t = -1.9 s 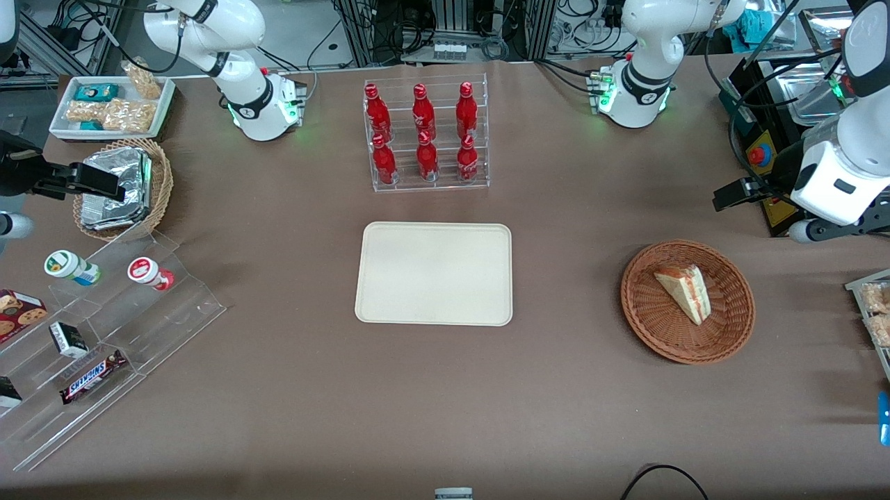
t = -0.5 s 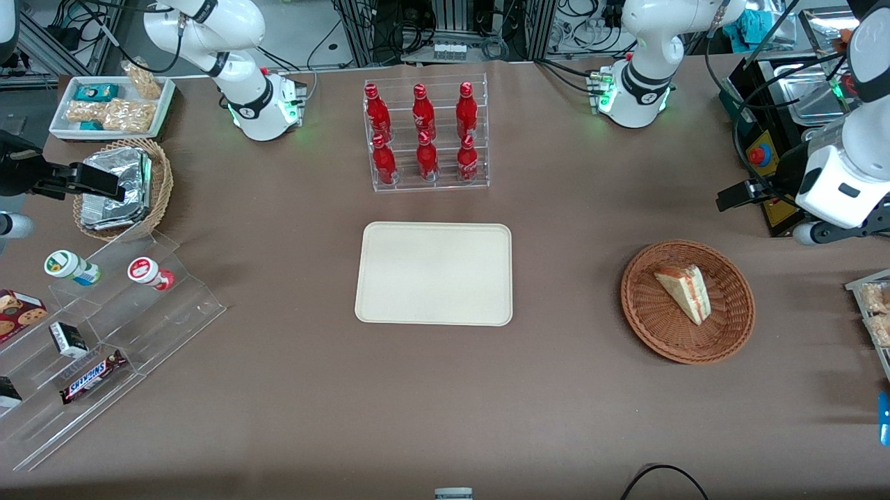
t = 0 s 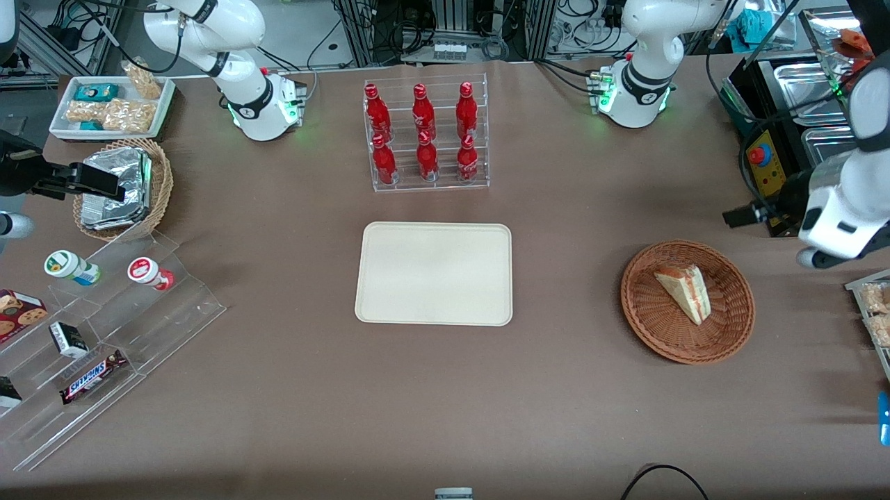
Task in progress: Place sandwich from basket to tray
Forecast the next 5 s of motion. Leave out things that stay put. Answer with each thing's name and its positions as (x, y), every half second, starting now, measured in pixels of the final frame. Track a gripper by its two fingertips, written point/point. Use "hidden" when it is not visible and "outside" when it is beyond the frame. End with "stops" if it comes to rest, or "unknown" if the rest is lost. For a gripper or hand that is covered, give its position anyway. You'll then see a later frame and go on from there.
triangular sandwich: (687, 292) (687, 292) (687, 292) (687, 292) (687, 292) (687, 292) (687, 294) (657, 282) (572, 267) (491, 255) (459, 250)
gripper: (727, 217)/(773, 200) (699, 253)/(739, 237) (691, 270)/(725, 253) (684, 278)/(716, 261) (676, 286)/(707, 269) (673, 284)/(695, 272) (682, 285)/(689, 281) (658, 266)/(666, 263) (562, 246)/(571, 244) (474, 231)/(483, 231) (447, 234)/(458, 233)

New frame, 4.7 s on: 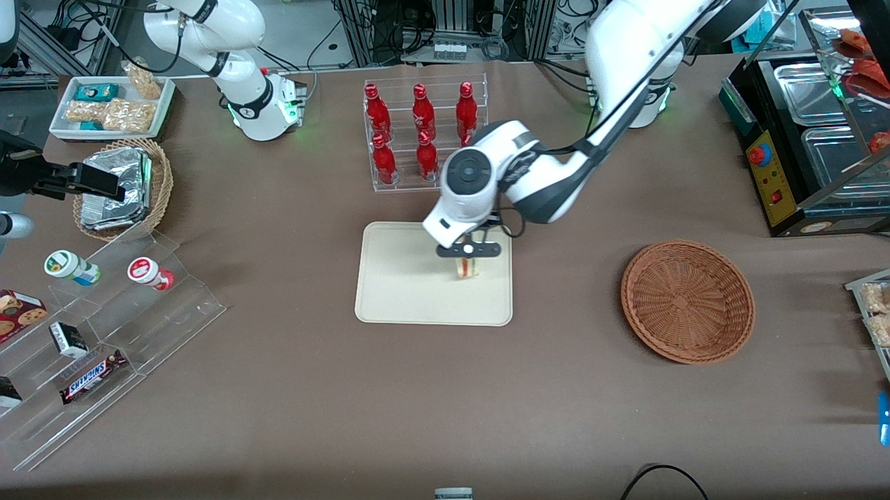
triangular sandwich: (466, 251) (456, 250) (445, 249) (435, 247) stops
gripper: (461, 230)/(470, 230) (442, 233)/(454, 232) (427, 230)/(444, 229) (418, 234)/(453, 231) (421, 238)/(461, 232) (507, 242)/(553, 228) (643, 214)/(694, 198) (698, 205)/(751, 187) (706, 201)/(760, 183) (735, 190)/(789, 168) (721, 168)/(775, 148)

